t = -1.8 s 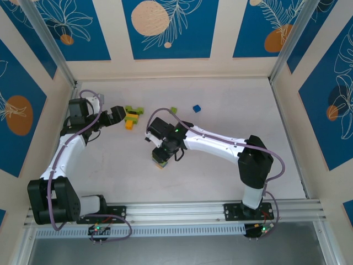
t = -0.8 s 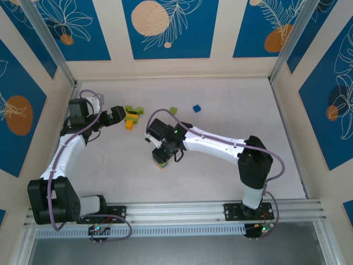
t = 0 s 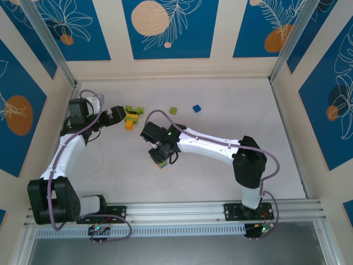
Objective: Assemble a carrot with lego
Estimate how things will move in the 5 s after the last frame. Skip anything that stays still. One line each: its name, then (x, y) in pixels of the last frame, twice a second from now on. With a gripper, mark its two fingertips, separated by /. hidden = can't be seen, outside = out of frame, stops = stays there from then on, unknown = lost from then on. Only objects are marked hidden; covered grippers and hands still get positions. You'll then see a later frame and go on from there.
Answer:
green, blue and orange lego stack: (160, 161) (160, 161) (160, 162) (161, 165) (163, 170) (165, 175) stops
robot's right gripper: (158, 158)/(162, 154) (157, 157)/(162, 154) (158, 158)/(162, 155) (156, 163)/(159, 159) (165, 174)/(167, 168) (166, 175)/(167, 169) (166, 178)/(168, 168) (163, 173)/(165, 159) (161, 119)/(170, 109) (170, 113)/(179, 106) (170, 112)/(178, 105)

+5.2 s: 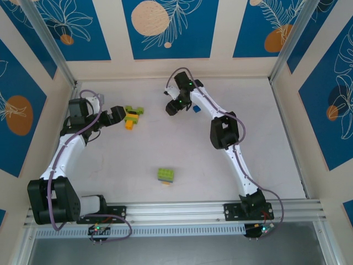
small green lego brick: hidden hidden hidden hidden (188, 125) (188, 128) (190, 133) (189, 136) (186, 136) stops
robot's left gripper: (111, 116)/(124, 111) (110, 116)/(124, 111) (110, 116)/(124, 111) (114, 115)/(126, 110) (145, 122)/(158, 131) (155, 146)/(162, 164) (161, 159)/(168, 177) (160, 162)/(167, 179) (161, 164)/(168, 182) (162, 164)/(168, 181) (165, 169)/(169, 183)
robot's right gripper: (169, 112)/(177, 106) (169, 113)/(175, 108) (170, 113)/(174, 110) (171, 114)/(175, 111) (180, 111)/(184, 109) (187, 136)/(192, 134) (188, 136)/(193, 134) (188, 136)/(193, 134) (182, 135)/(187, 134) stops

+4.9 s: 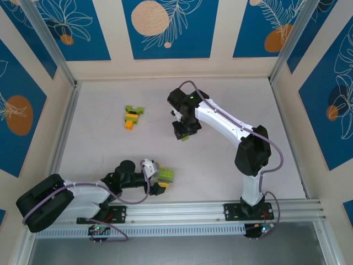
green, blue and orange lego stack: (166, 176) (166, 176) (166, 176) (166, 177) (167, 177) (168, 175) (170, 173) (170, 171) stops
small green lego brick: (185, 137) (185, 137) (185, 147) (182, 161) (178, 169) (175, 166) (174, 166) hidden hidden hidden hidden
robot's left gripper: (164, 170)/(169, 184) (165, 170)/(169, 181) (166, 170)/(169, 180) (167, 171)/(169, 178) (167, 173)/(169, 180) (168, 172)/(170, 178) (170, 166)/(172, 173) (171, 165)/(174, 171) stops
robot's right gripper: (181, 137)/(187, 135) (182, 137)/(187, 135) (182, 143)/(187, 141) (180, 163)/(185, 162) (175, 169)/(181, 168) (173, 163)/(179, 161) (173, 163)/(179, 162) stops

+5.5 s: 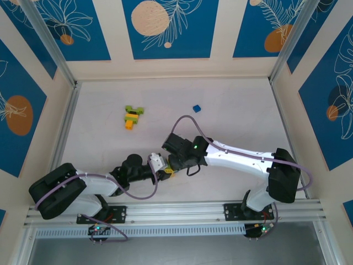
small green lego brick: hidden hidden hidden (177, 161) (178, 161) (176, 159) (174, 157) (172, 155) (168, 156) (164, 157) (163, 159)
robot's left gripper: (171, 163)/(173, 169) (171, 163)/(173, 169) (168, 164)/(173, 175) (164, 160)/(172, 178) (166, 160)/(173, 178) (164, 159)/(172, 177) (164, 159)/(172, 177) (164, 159)/(172, 177) (164, 160)/(172, 177) (161, 157)/(170, 173) (164, 152)/(173, 169)
robot's right gripper: (175, 163)/(182, 160) (175, 164)/(187, 159) (176, 160)/(189, 154) (185, 168)/(196, 163) (185, 172)/(196, 168) (187, 166)/(197, 162) (186, 159)/(197, 156) (181, 153)/(191, 149) (176, 151)/(185, 147) (171, 151)/(181, 146) (181, 117)/(193, 114)

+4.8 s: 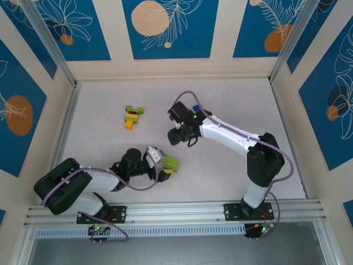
small blue lego brick: (196, 109) (196, 109) (196, 109) (196, 109) (196, 109) (197, 109) (197, 109) (197, 114) (196, 125) (195, 129) (193, 137)
robot's left gripper: (162, 153)/(172, 169) (166, 153)/(174, 170) (166, 153)/(174, 169) (166, 153)/(174, 169) (166, 152)/(174, 169) (166, 153)/(174, 169) (166, 152)/(174, 169) (166, 149)/(174, 165) (168, 149)/(175, 166) (170, 150)/(175, 165) (172, 156)/(174, 163)
robot's right gripper: (174, 139)/(186, 134) (190, 105)/(202, 103) (194, 105)/(204, 100) (192, 105)/(202, 101) (192, 107)/(200, 104) (193, 110)/(200, 107) (194, 109)/(199, 108) (194, 112)/(199, 111) (194, 126)/(198, 124) (193, 129)/(198, 127) (191, 135)/(196, 133)

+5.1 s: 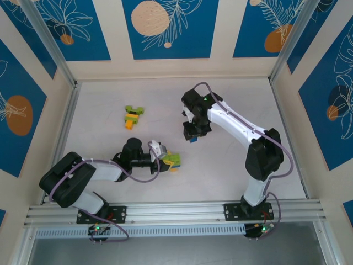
green, blue and orange lego stack: (173, 162) (173, 162) (173, 162) (173, 162) (173, 162) (173, 162) (173, 162) (174, 161) (174, 160) (167, 147) (159, 135)
small blue lego brick: (193, 139) (186, 153) (181, 156) (181, 156) (181, 156) (180, 156) (180, 156) (181, 155) (181, 153) (175, 137) (169, 122)
robot's left gripper: (172, 156)/(173, 162) (172, 157)/(174, 163) (172, 157)/(174, 163) (172, 157)/(174, 163) (172, 157)/(174, 163) (172, 157)/(174, 163) (172, 157)/(174, 163) (173, 156)/(174, 162) (173, 154)/(175, 160) (173, 134)/(176, 139) (158, 128)/(163, 131)
robot's right gripper: (190, 138)/(195, 137) (183, 152)/(188, 151) (177, 155)/(183, 154) (177, 155)/(183, 154) (177, 156)/(183, 155) (177, 156)/(183, 156) (177, 156)/(183, 156) (175, 157)/(187, 155) (181, 138)/(196, 135) (192, 139)/(207, 136) (204, 134)/(218, 132)

